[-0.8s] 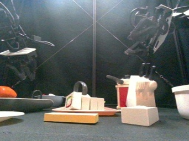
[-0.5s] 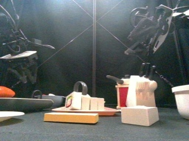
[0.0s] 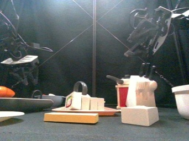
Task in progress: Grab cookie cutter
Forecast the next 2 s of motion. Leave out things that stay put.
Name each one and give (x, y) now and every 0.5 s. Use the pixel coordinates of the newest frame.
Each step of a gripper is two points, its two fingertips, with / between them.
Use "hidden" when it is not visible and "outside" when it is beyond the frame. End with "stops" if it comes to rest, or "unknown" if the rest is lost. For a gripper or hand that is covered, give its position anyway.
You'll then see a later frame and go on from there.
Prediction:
robot's left gripper: (26, 80)/(37, 80) (27, 85)/(38, 86) (29, 86)/(39, 88) (31, 88)/(38, 89) (33, 83)/(40, 84)

